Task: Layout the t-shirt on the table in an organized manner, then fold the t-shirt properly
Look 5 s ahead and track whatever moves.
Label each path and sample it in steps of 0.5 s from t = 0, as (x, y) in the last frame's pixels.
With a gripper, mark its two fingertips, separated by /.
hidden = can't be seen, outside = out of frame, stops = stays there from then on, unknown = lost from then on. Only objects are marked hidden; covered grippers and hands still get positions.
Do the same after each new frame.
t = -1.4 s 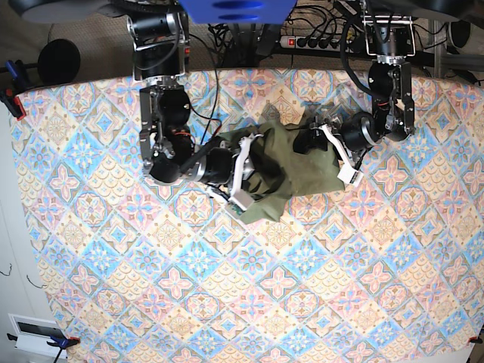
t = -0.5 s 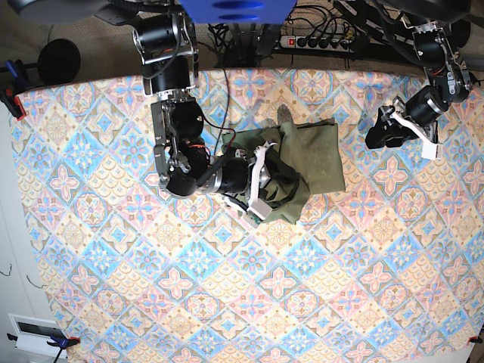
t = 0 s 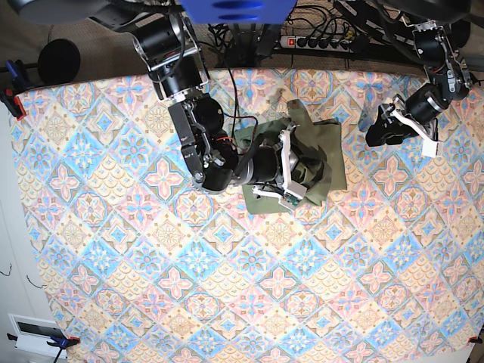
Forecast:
robot's left gripper: (383, 137)/(366, 136) (371, 134)/(354, 133) (365, 153)/(346, 146) (363, 155)/(343, 149) (361, 154)/(339, 149) (369, 165)/(347, 159) (388, 178)/(364, 171) (378, 171)/(357, 168) (357, 172)/(354, 172) (329, 179)/(327, 178) (331, 179)/(329, 179)
robot's right gripper: (309, 152)/(308, 154) (319, 148)/(307, 167) (284, 177)/(268, 195) (260, 172)/(257, 175) (319, 140)/(317, 144) (312, 167)/(309, 170) (310, 169)/(308, 172) (313, 179)/(310, 183) (266, 200)/(263, 203) (287, 167)/(285, 171) (322, 196)/(319, 200)

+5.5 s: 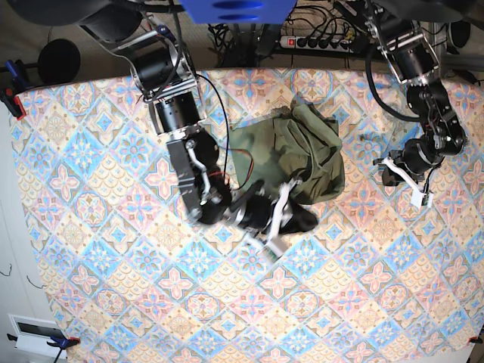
olive green t-shirt: (288, 158) (287, 159) (287, 158) (296, 155) (302, 154) (304, 154) (304, 154) (301, 162) (286, 181) (275, 194) (275, 194)
robot's left gripper: (385, 175)/(383, 175) (343, 171)/(325, 163) (301, 157)/(282, 152) (340, 152)/(321, 148) (348, 157)/(329, 153) (339, 138)/(325, 135) (318, 110)/(318, 110) (310, 120)/(309, 120) (296, 166)/(295, 165) (289, 192)/(288, 192) (317, 199)/(316, 199)
robot's right gripper: (312, 211)/(309, 214) (236, 218)/(232, 221) (216, 208)/(212, 210) (217, 205)/(213, 208) (243, 185)/(240, 188) (245, 211)/(242, 214) (266, 209)/(262, 212) (279, 186)/(277, 190) (233, 181)/(231, 185) (204, 172)/(202, 175) (196, 191)/(193, 195)

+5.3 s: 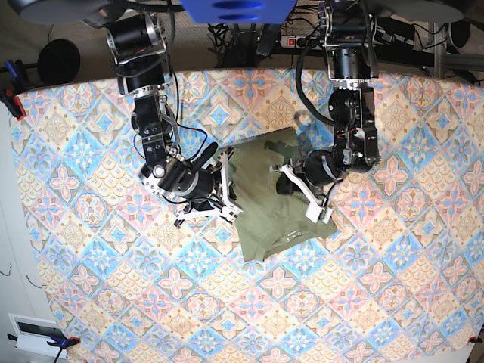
olive green t-shirt: (276, 194) (281, 193) (283, 193) (283, 193) (283, 193) (247, 212) (202, 218) (157, 221) (157, 220) stops
robot's left gripper: (281, 183)/(281, 183) (300, 169)/(300, 169) (311, 176)/(311, 176) (386, 161)/(386, 161) (395, 151)/(395, 152) (396, 152)/(396, 153) (396, 154)/(396, 155) (396, 154)/(395, 155) stops
robot's right gripper: (224, 193)/(221, 196) (254, 190)/(251, 194) (258, 167)/(255, 169) (304, 172)/(302, 175) (298, 170)/(296, 173) (242, 197)/(239, 199) (192, 203)/(189, 205) (151, 209)/(148, 210) (157, 199)/(153, 201) (179, 190)/(175, 191) (170, 184)/(166, 187)

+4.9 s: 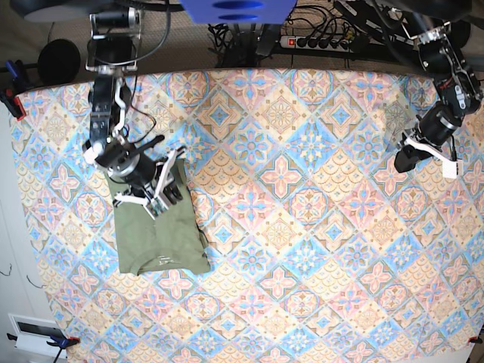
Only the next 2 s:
robot's left gripper: (394, 162)/(394, 162) (392, 120)/(391, 120) (400, 49)/(399, 49) (363, 15)/(363, 15) (320, 18)/(320, 18)
robot's right gripper: (176, 193)/(172, 195) (139, 125)/(136, 126) (102, 49)/(100, 49) outside (160, 2)/(158, 1)

